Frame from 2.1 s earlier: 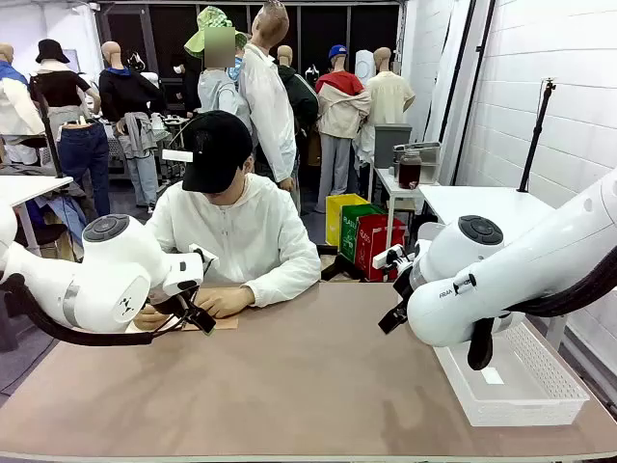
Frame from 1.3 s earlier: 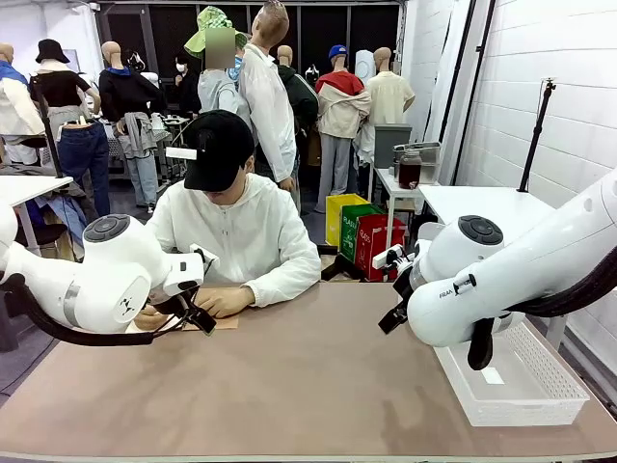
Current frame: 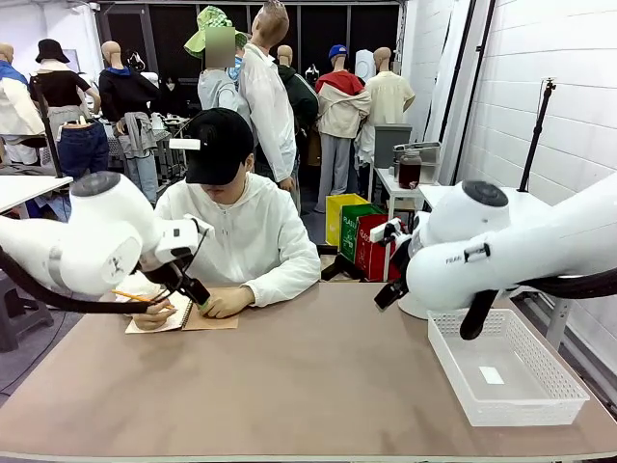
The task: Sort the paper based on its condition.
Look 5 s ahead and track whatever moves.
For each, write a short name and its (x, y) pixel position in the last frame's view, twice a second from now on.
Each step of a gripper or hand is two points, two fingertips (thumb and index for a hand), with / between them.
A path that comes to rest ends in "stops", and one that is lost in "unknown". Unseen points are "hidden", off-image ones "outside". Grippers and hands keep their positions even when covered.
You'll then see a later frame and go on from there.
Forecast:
hand on the left: (169, 304)/(174, 311) (167, 303)/(168, 312) (164, 305)/(166, 314) (170, 308)/(170, 318) (173, 311)/(172, 321) (174, 313)/(173, 321) (173, 313)/(172, 321) (172, 312)/(170, 321) stops
hand on the right: (201, 300)/(200, 312) (196, 299)/(195, 311) (191, 293)/(183, 309) (193, 292)/(180, 317) (193, 292)/(178, 320) stops
robot's left gripper: (204, 305)/(175, 289) (190, 272)/(161, 256) (181, 258)/(150, 243) (180, 252)/(148, 237) stops
robot's right gripper: (408, 289)/(381, 305) (412, 254)/(384, 268) (414, 231)/(386, 246) (409, 225)/(382, 240) (397, 226)/(373, 239) stops

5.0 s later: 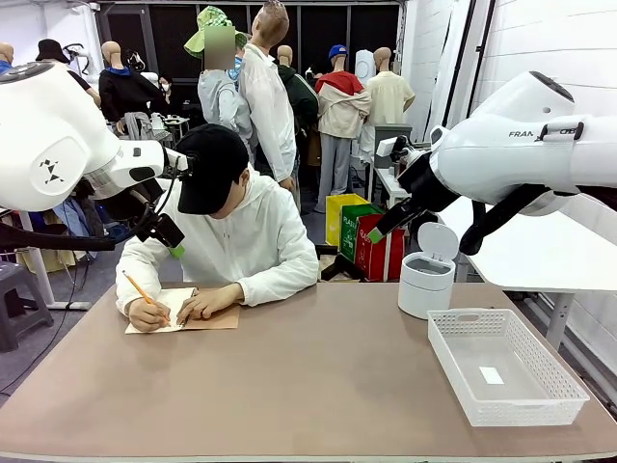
orange pencil: (148, 298) (141, 300) (142, 299) (142, 298) (141, 298) (140, 299) (137, 301) stops
hand on the left: (169, 313)/(166, 322) (164, 314)/(160, 322) (165, 314)/(160, 322) (164, 313)/(159, 322) (163, 313)/(159, 323) (160, 314)/(157, 323) (157, 316)/(154, 324) (152, 315)/(149, 323) (148, 314)/(143, 322) (150, 310)/(148, 321) (150, 309)/(149, 321)

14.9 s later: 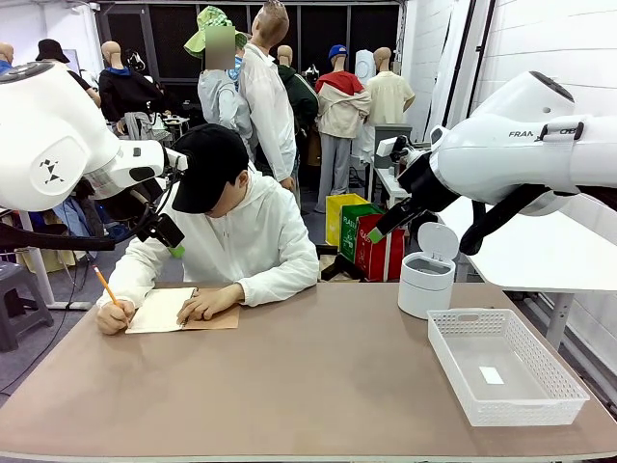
orange pencil: (112, 297) (108, 301) (182, 286) (224, 292) (255, 312) stops
white sheet of paper: (162, 310) (162, 310) (162, 310) (162, 310) (162, 309) (162, 307) (163, 305) (171, 296) (188, 286) (207, 272) (216, 266)
hand on the left: (132, 311)/(127, 322) (126, 313)/(121, 324) (181, 283)/(176, 292) (186, 283)/(183, 292) (171, 317)/(154, 331) (172, 311)/(173, 320) (177, 307)/(173, 320) (196, 291)/(191, 305) (218, 273)/(217, 287) (237, 256)/(238, 270) (233, 247)/(236, 259)
hand on the right: (194, 293)/(177, 322) (194, 293)/(177, 322) (199, 278)/(198, 289) (223, 286)/(225, 294) (250, 312)/(259, 313) (241, 312)/(248, 315) (196, 307)/(186, 325) stops

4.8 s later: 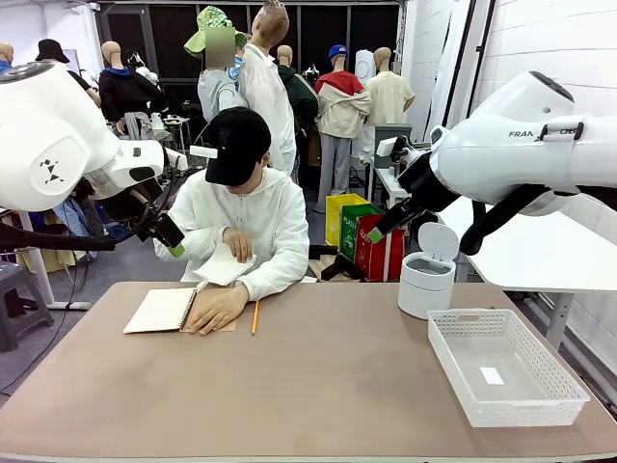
white sheet of paper: (223, 265) (206, 267) (212, 247) (209, 255) (206, 266) (207, 269) (211, 269) (214, 268) (212, 266) (211, 263) hidden
hand on the left: (247, 247)/(249, 259) (212, 248)/(216, 258) (217, 226)/(221, 232) (205, 239)/(210, 243) (195, 254)/(196, 258) (190, 258)/(189, 265) (193, 261)/(197, 267) (207, 257)/(216, 264) (209, 260)/(210, 274) (207, 251)/(212, 275) (207, 249)/(210, 271)
hand on the right: (197, 310)/(184, 329) (197, 310)/(184, 329) (197, 310)/(184, 329) (209, 277)/(202, 294) (219, 260)/(219, 271) (220, 270)/(226, 275) (225, 267)/(224, 273) (234, 262)/(219, 270) (218, 260)/(212, 271) (214, 254)/(206, 263) (212, 252)/(201, 261)

